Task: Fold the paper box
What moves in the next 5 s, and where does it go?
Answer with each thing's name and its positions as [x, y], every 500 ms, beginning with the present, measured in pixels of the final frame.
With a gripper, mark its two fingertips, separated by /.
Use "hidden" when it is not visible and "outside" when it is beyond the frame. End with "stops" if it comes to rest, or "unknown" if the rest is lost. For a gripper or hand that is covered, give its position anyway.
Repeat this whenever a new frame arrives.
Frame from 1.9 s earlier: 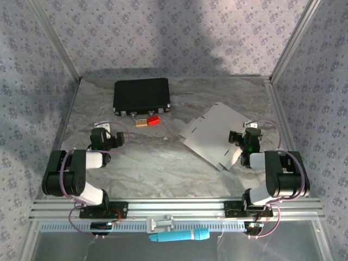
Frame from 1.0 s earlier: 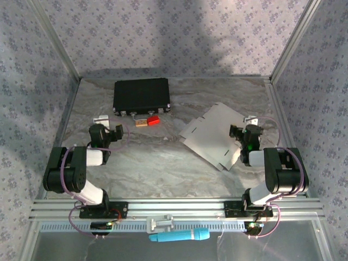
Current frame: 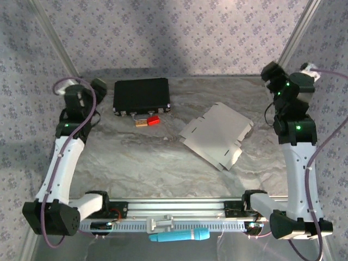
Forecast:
white cardboard box blank: [216, 135] [216, 135] [216, 135] [216, 135] [220, 134] [222, 124] [222, 121] [222, 119] [221, 112] [213, 106] [212, 118]
robot's left gripper: [89, 98]/[100, 84] [169, 149]/[177, 142] [186, 155]/[192, 149] [189, 149]/[193, 144] [192, 144]/[192, 143] [197, 131]/[197, 131] [199, 130]/[199, 129] [200, 129]/[200, 129] [194, 132]/[200, 123] [163, 118]/[178, 120] [171, 116]/[184, 128]
robot's right gripper: [272, 66]/[288, 81] [226, 129]/[236, 140] [223, 138]/[232, 149] [222, 140]/[230, 151] [221, 142]/[228, 153] [217, 145]/[219, 156] [216, 137]/[215, 147] [218, 132]/[217, 139] [221, 123]/[221, 123] [230, 103]/[230, 104] [225, 112]/[225, 113]

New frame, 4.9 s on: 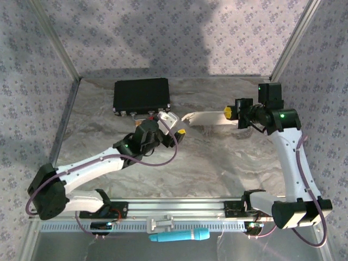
white cardboard box blank: [212, 118] [212, 119] [214, 118] [201, 134] [197, 144] [197, 148] [196, 147] [196, 146] [197, 147] [197, 147] [194, 147]
robot's left gripper: [169, 119]/[182, 130] [180, 110]/[187, 116] [184, 111]/[184, 111] [171, 129]/[172, 129] [166, 139]/[166, 139] [165, 137]/[166, 137] [165, 137]/[165, 137] [165, 137]/[165, 138] [166, 138]/[167, 138] [156, 130]/[166, 129] [169, 129]/[178, 123]
robot's right gripper: [225, 112]/[225, 112] [225, 113]/[225, 113] [232, 96]/[231, 111] [225, 87]/[228, 104] [194, 111]/[199, 122] [190, 116]/[192, 121] [192, 117]/[193, 120] [192, 116]/[194, 120] [195, 118]/[196, 119] [196, 119]/[196, 120] [193, 118]/[193, 118]

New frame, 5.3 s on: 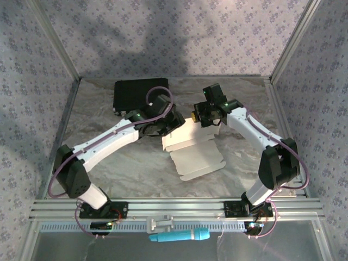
white cardboard box blank: [193, 146] [195, 139] [196, 135] [195, 134] [196, 135] [197, 138] [201, 143] [202, 143] [202, 140] [201, 136] [201, 134]
robot's left gripper: [173, 127]/[181, 122] [155, 119]/[160, 114] [158, 132]/[158, 131] [169, 126]/[169, 125] [174, 129]/[174, 126] [162, 141]/[166, 135] [137, 152]/[142, 148] [155, 152]/[161, 152] [164, 143]/[170, 144] [170, 139]/[176, 142] [171, 137]/[177, 140]
robot's right gripper: [193, 117]/[193, 117] [203, 113]/[203, 114] [211, 108]/[211, 108] [213, 109]/[213, 109] [213, 109]/[213, 110] [209, 112]/[209, 112] [192, 116]/[192, 116] [192, 122]/[192, 122] [189, 117]/[189, 117] [189, 114]/[189, 114] [189, 114]/[189, 114]

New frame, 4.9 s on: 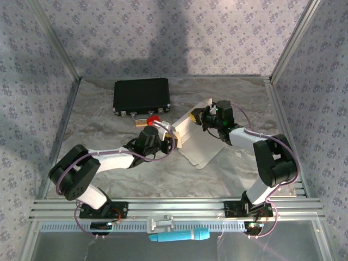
white cardboard box blank: [201, 134] [201, 135] [200, 136] [198, 139] [197, 142] [194, 145] [189, 137] [187, 130] stops
robot's left gripper: [171, 137]/[177, 140] [171, 138]/[177, 140] [172, 137]/[178, 139] [171, 136]/[177, 138] [171, 135]/[175, 136] [171, 134]/[171, 134] [166, 131]/[166, 131] [157, 123]/[158, 123] stops
robot's right gripper: [189, 113]/[189, 114] [190, 116]/[190, 117] [191, 117]/[191, 117] [192, 119]/[192, 120] [191, 120]/[191, 120] [191, 121]/[191, 121] [203, 113]/[206, 125] [217, 89]/[222, 99] [200, 91]/[206, 99] [194, 95]/[201, 103] [206, 111]/[212, 116]

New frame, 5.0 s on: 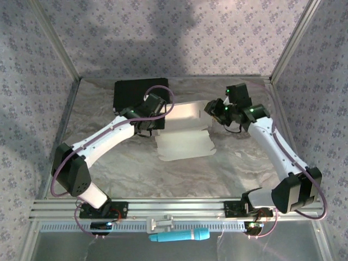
white cardboard box blank: [184, 129] [185, 129] [186, 128] [186, 127] [184, 121] [179, 107] [180, 101] [180, 102] [182, 104] [184, 105] [186, 107]
robot's left gripper: [158, 121]/[158, 121] [158, 120]/[159, 120] [160, 118]/[160, 118] [160, 117]/[161, 117] [158, 115]/[158, 115] [155, 103]/[155, 103] [162, 101]/[163, 100] [163, 100]/[163, 100] [163, 101]/[164, 101] [163, 104]/[163, 104] [163, 105]/[163, 105]
robot's right gripper: [206, 110]/[212, 115] [205, 120]/[211, 125] [206, 123]/[211, 127] [203, 120]/[206, 122] [198, 115]/[203, 117] [235, 82]/[241, 87] [211, 82]/[216, 84] [205, 85]/[209, 86] [199, 89]/[204, 88] [202, 92]/[204, 92] [205, 95]/[207, 94]

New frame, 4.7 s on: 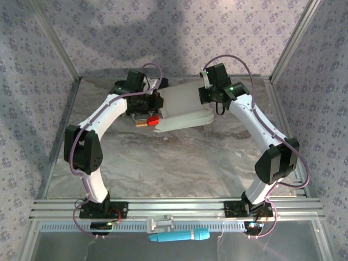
white cardboard box blank: [184, 106] [187, 108] [189, 110] stops
robot's right gripper: [205, 93]/[205, 93] [205, 95]/[208, 95] [209, 95]/[209, 95] [210, 97]/[211, 97] [209, 96]/[212, 96] [209, 96]/[213, 96] [207, 97]/[213, 96] [204, 97]/[211, 97] [205, 96]/[209, 96] [211, 93]/[211, 93] [210, 95]/[214, 95]

